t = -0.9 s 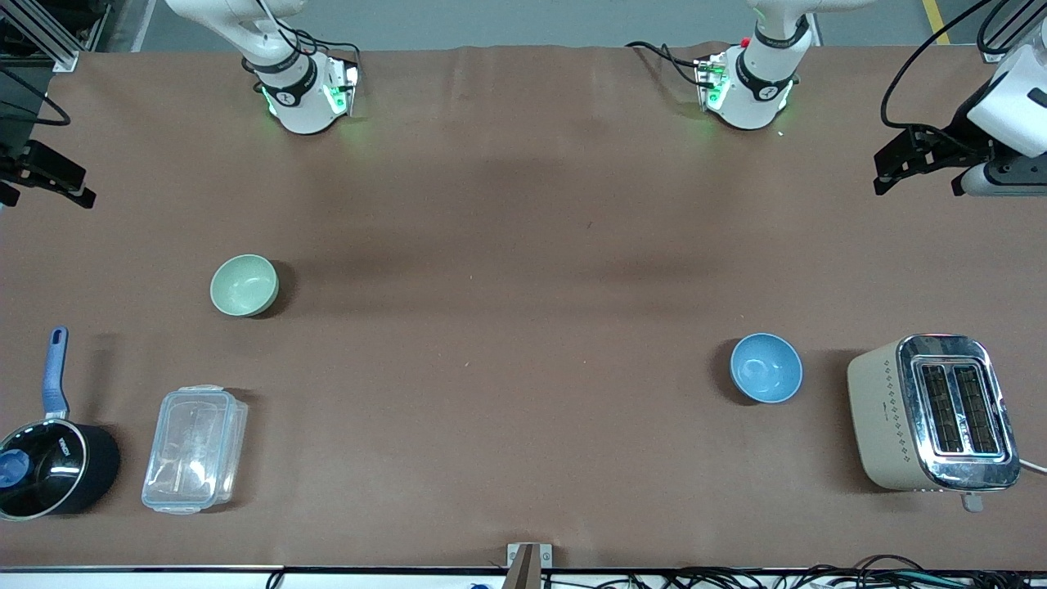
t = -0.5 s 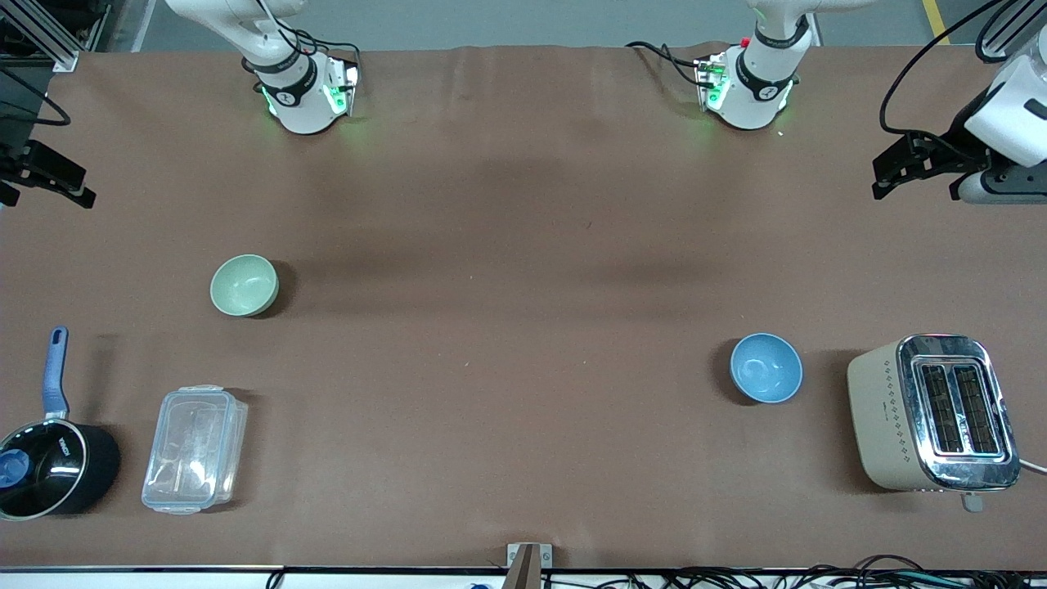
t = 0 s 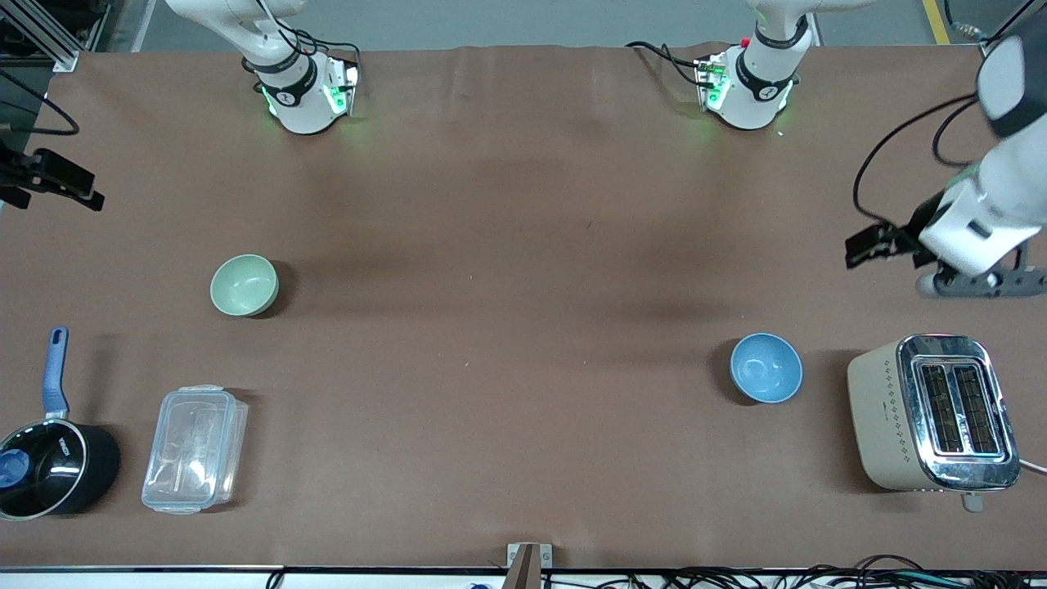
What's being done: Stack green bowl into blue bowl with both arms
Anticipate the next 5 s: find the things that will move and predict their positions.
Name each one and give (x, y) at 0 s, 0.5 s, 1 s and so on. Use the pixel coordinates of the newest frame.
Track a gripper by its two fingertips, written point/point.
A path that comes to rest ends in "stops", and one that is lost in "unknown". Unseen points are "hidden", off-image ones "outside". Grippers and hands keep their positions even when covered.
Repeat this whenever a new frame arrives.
green bowl: (244, 285) (244, 285) (244, 285) (244, 285) (244, 285) (232, 277) (237, 278) (363, 296) (486, 298) (493, 302) (500, 307)
blue bowl: (766, 368) (766, 368) (766, 368) (760, 369) (676, 360) (540, 328) (498, 316) stops
robot's left gripper: (849, 266)/(911, 265) (792, 341)/(841, 339) (772, 367)/(812, 366) (781, 370)/(791, 370) (707, 364)/(710, 364) (557, 324)/(560, 323) (520, 316)/(527, 314) (530, 350)/(566, 339) (634, 357)/(685, 343) (777, 348)/(838, 338) (840, 273)/(911, 264)
robot's right gripper: (33, 204)/(101, 206) (97, 268)/(151, 266) (157, 291)/(202, 288) (187, 292)/(226, 290) (213, 290)/(226, 290) (213, 281)/(215, 281) (203, 281)/(206, 281) (334, 295)/(337, 295) (458, 294)/(460, 295) (475, 295)/(477, 296) (477, 302)/(479, 302)

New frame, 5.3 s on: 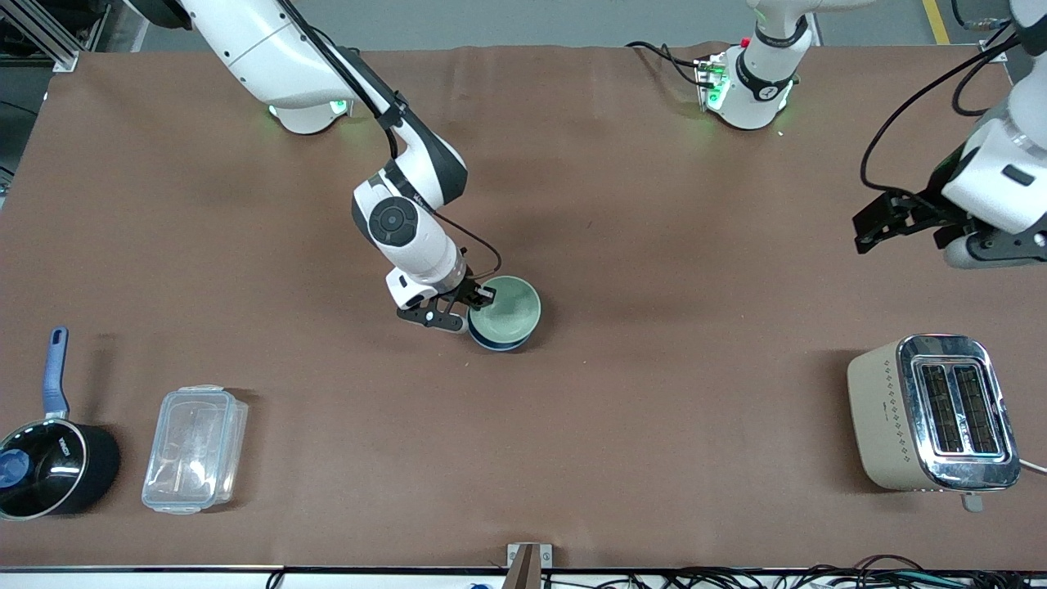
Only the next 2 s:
robot's left gripper: (863, 247)/(935, 242) (884, 217)/(956, 213) stops
robot's right gripper: (477, 305)/(479, 306) (461, 308)/(485, 313) (370, 293)/(420, 304) (163, 279)/(224, 287) (34, 212)/(104, 218)

